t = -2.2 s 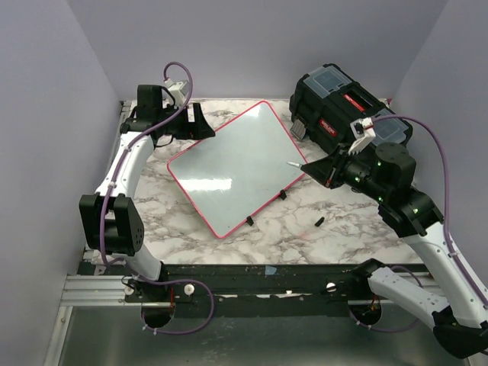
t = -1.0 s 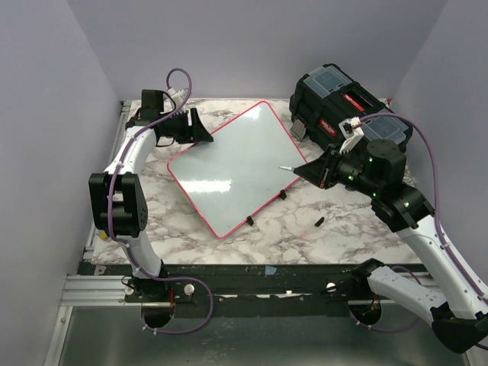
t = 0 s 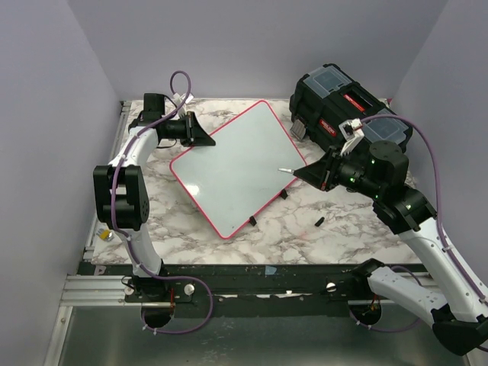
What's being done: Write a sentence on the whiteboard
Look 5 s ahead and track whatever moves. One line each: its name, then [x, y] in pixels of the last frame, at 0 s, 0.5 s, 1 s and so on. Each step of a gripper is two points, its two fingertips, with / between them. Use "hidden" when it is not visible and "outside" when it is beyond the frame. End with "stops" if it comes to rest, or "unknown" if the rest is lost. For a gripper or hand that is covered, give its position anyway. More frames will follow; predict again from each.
white marker pen: [298, 172] [279, 181] [249, 195] [235, 192] [226, 188] [217, 186] [214, 187] [213, 188] [218, 184] stops
robot's right gripper: [296, 171]/[297, 171] [286, 173]/[287, 173] [244, 191]/[245, 190] [223, 187]/[224, 186] [214, 183]/[215, 182] [211, 182]/[212, 181] [208, 186]/[209, 186] [208, 185]/[209, 185] [214, 179]/[215, 178] [214, 177]/[216, 177] [212, 181]/[213, 180]

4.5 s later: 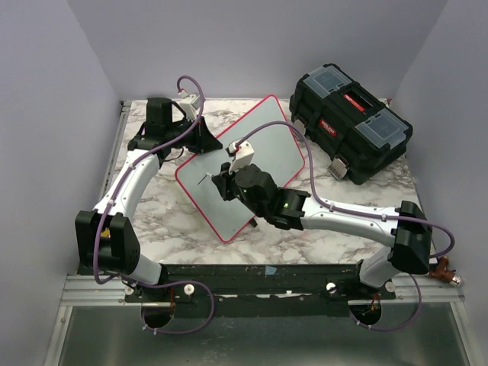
white marker pen: [220, 181] [218, 183] [217, 186] [219, 193] [225, 200] [229, 193] [228, 185] [223, 183] [223, 187] [227, 191] [229, 186]
robot's right gripper: [214, 177]/[216, 177] [212, 181]/[213, 181] [211, 183]/[213, 182] [215, 189]/[216, 189] [220, 196]/[221, 196] [227, 191]/[228, 191] [222, 181]/[224, 180] [218, 179]/[220, 178] [218, 186]/[219, 185] [224, 188]/[225, 187] [225, 182]/[227, 181]

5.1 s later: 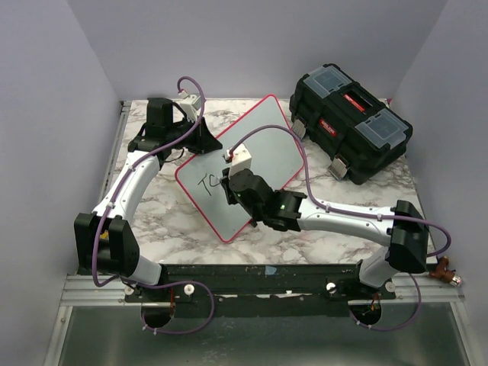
white marker pen: [228, 185] [225, 183] [236, 179] [241, 177] [242, 175] [237, 175] [234, 176] [233, 181] [236, 186] [238, 183] [235, 171]
robot's right gripper: [224, 180]/[226, 180] [219, 179]/[221, 179] [231, 176]/[232, 175] [242, 168]/[244, 168] [236, 174]/[238, 173] [231, 170]/[232, 170] [229, 172]/[230, 171] [226, 177]/[228, 176] [230, 184]/[232, 183] [236, 182]/[237, 181] [229, 164]/[231, 164]

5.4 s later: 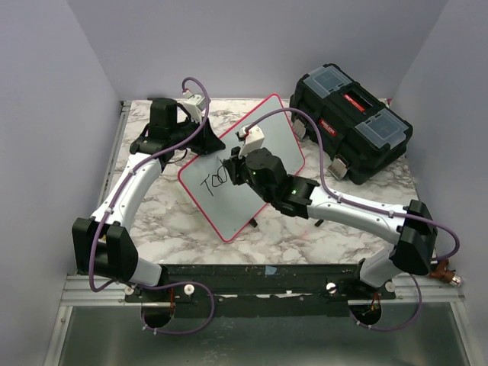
white marker pen: [230, 167] [234, 173] [241, 181] [247, 180] [261, 167] [257, 167] [254, 168] [253, 168] stops
robot's right gripper: [227, 160]/[228, 160] [232, 169]/[234, 169] [237, 177]/[239, 177] [243, 179]/[244, 178] [258, 161]/[260, 161] [251, 163]/[253, 162] [249, 164]/[250, 163] stops

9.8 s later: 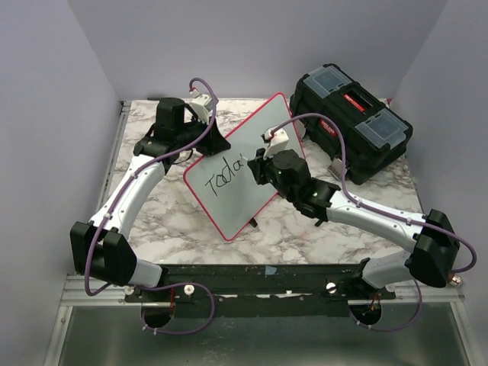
white marker pen: [255, 165] [257, 167] [259, 166] [257, 158] [257, 156] [260, 162] [263, 169] [263, 171] [264, 172] [266, 162] [265, 147]
robot's right gripper: [250, 161]/[251, 161] [252, 163]/[254, 162] [255, 162]/[257, 161] [253, 153]/[255, 152] [252, 150]/[253, 150] [256, 159]/[257, 158] [259, 167]/[260, 167] [257, 169]/[258, 169] [257, 171]/[259, 170] [263, 157]/[264, 157] [261, 141]/[263, 141]

